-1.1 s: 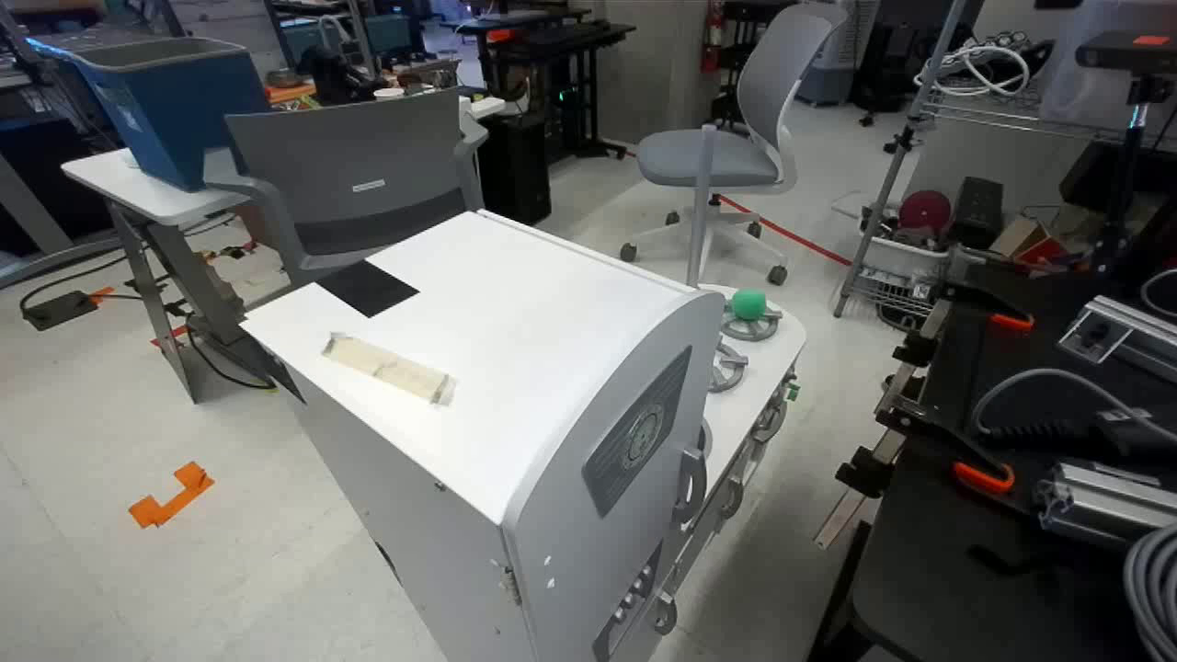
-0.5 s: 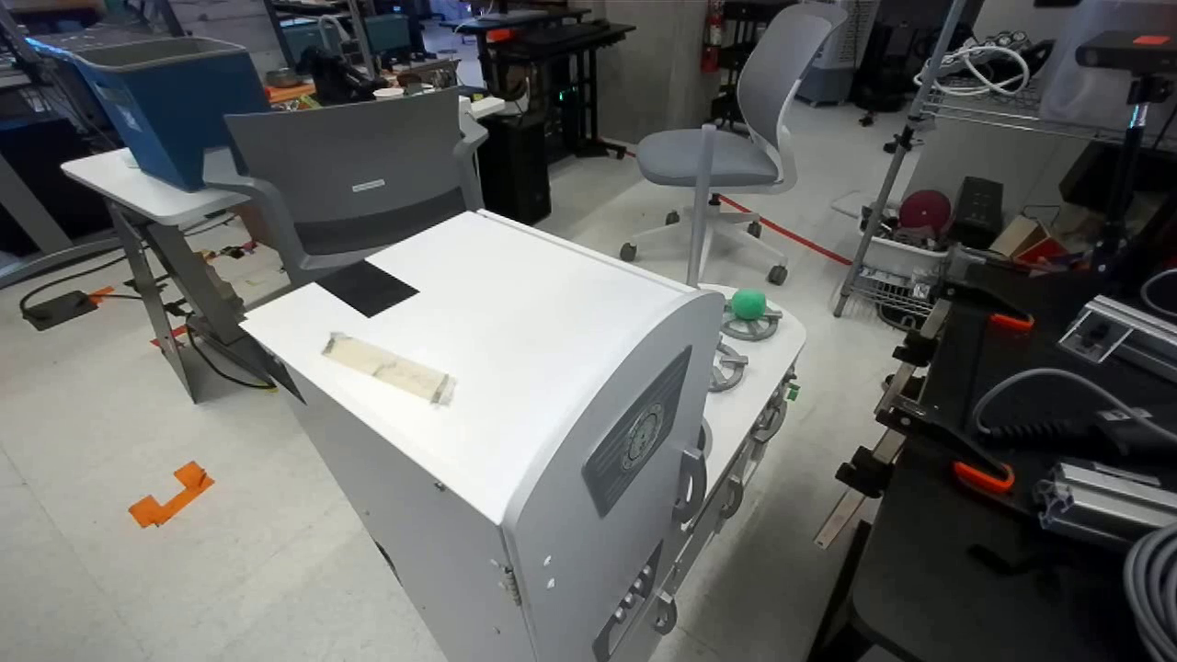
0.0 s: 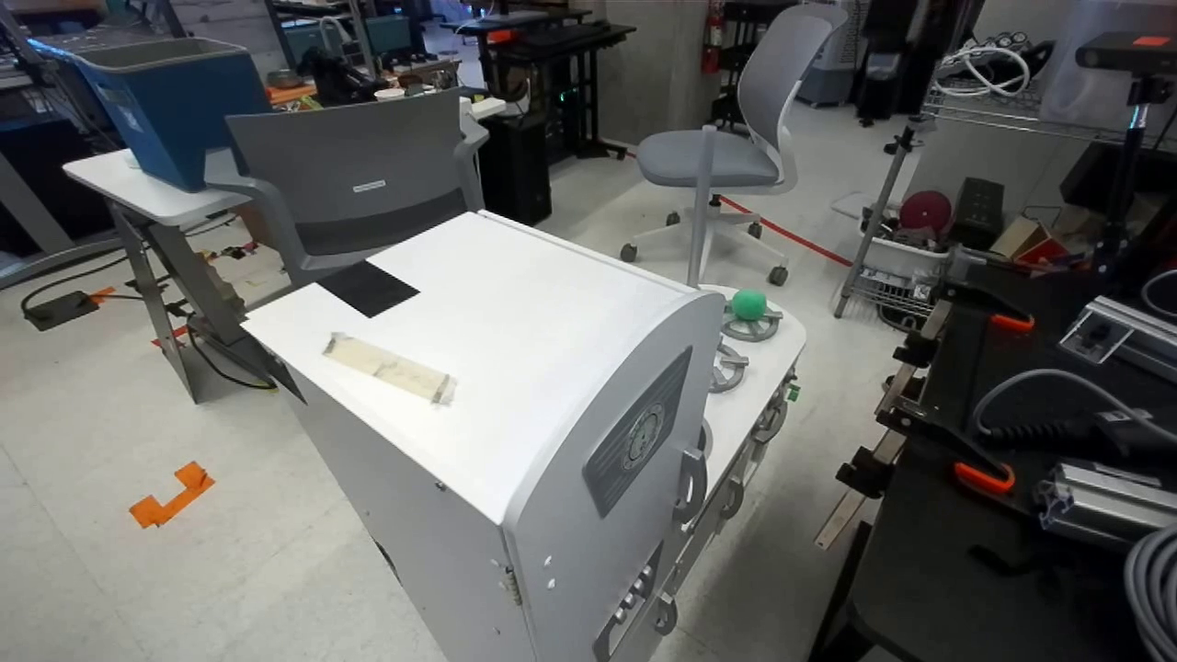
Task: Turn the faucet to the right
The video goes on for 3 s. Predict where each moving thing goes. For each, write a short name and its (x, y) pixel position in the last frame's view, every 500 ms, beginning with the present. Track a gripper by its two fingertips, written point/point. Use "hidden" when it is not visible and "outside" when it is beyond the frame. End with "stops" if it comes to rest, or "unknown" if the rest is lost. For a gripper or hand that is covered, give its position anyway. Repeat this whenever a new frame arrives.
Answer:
black two-finger gripper: (866, 121)/(910, 105) (729, 267)/(776, 239) (687, 367)/(729, 338) (653, 417)/(697, 386) (650, 438)/(694, 407) (648, 421)/(691, 393) (653, 351)/(695, 326)

